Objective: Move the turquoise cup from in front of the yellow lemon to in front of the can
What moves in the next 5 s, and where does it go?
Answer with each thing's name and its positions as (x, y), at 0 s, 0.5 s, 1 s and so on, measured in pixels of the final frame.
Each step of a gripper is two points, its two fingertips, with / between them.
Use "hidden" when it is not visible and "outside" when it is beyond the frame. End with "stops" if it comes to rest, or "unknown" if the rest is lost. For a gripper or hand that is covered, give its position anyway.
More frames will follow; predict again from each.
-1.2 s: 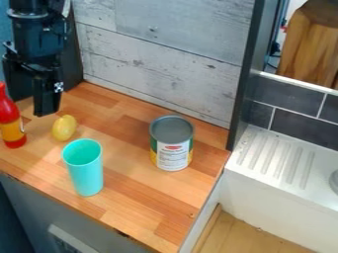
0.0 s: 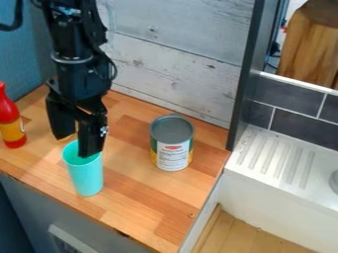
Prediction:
turquoise cup: (84, 166) (84, 166) (84, 166) (84, 166) (86, 160) (89, 153) (127, 166) (157, 182) (165, 190) (161, 194) (161, 194)
black robot gripper: (64, 137)/(90, 156) (70, 144)/(97, 163) (76, 154)/(103, 174) (79, 162)/(101, 182) (86, 161)/(101, 175) (95, 158)/(102, 164) (130, 171)/(136, 176) (160, 190)/(166, 195) (165, 193)/(174, 206) (104, 163)/(126, 182) (15, 114)/(53, 132)

